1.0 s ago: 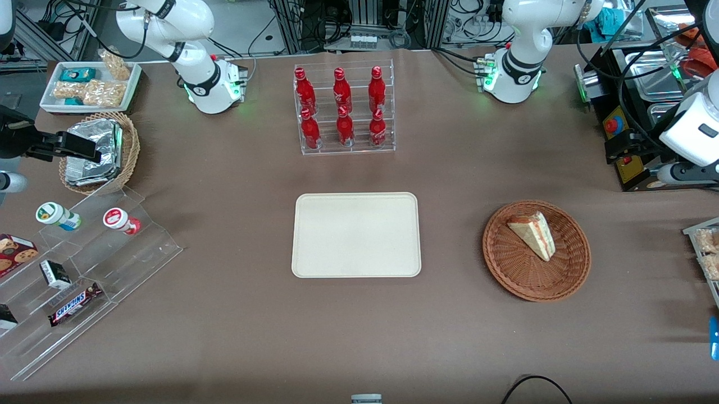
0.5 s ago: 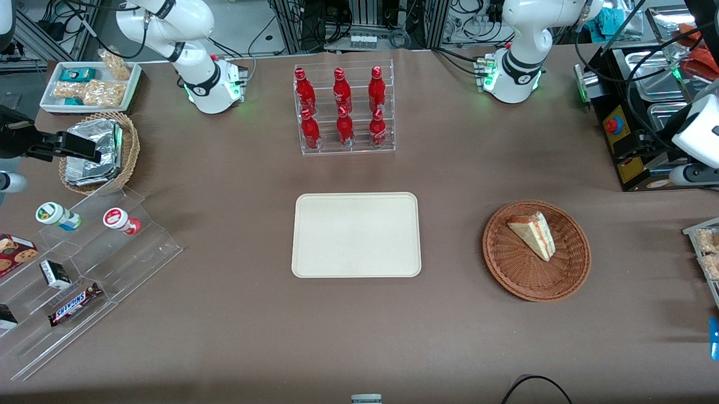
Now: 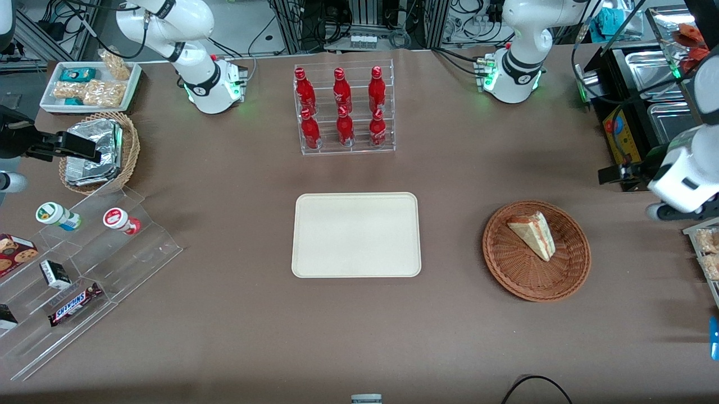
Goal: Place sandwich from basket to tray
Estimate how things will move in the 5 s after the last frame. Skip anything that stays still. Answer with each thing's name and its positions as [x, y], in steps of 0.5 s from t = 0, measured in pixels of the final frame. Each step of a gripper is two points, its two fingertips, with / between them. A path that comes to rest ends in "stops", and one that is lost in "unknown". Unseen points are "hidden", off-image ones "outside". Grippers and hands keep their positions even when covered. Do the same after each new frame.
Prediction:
triangular sandwich: [534, 235] [534, 235] [534, 235] [534, 235] [534, 235] [522, 233] [511, 231] [471, 228] [412, 220] [394, 223] [378, 222]
gripper: [602, 180]/[646, 175] [566, 205]/[601, 195] [542, 218]/[566, 199] [539, 225]/[557, 204] [531, 234]/[549, 213] [524, 233]/[541, 213] [519, 227]/[526, 220] [466, 207]/[472, 205] [405, 197]/[410, 197] [389, 207]/[394, 206] [373, 208]/[378, 206]

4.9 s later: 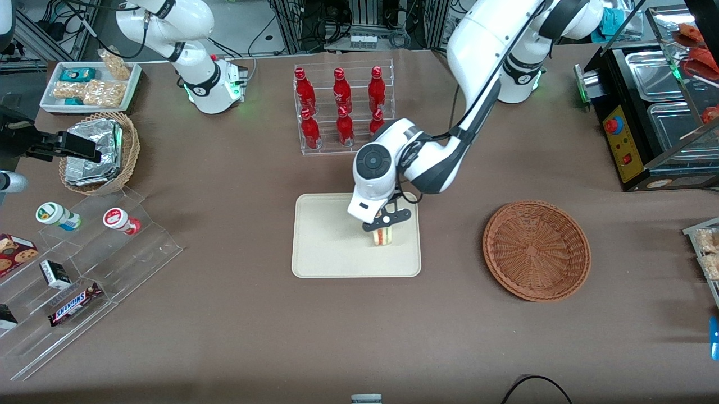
gripper: [376, 208]/[381, 206] [364, 207]/[371, 205] [357, 220]/[384, 211] [446, 213]/[483, 203] [560, 161]/[603, 149] [585, 153]/[627, 139] [583, 148]/[629, 136] stops

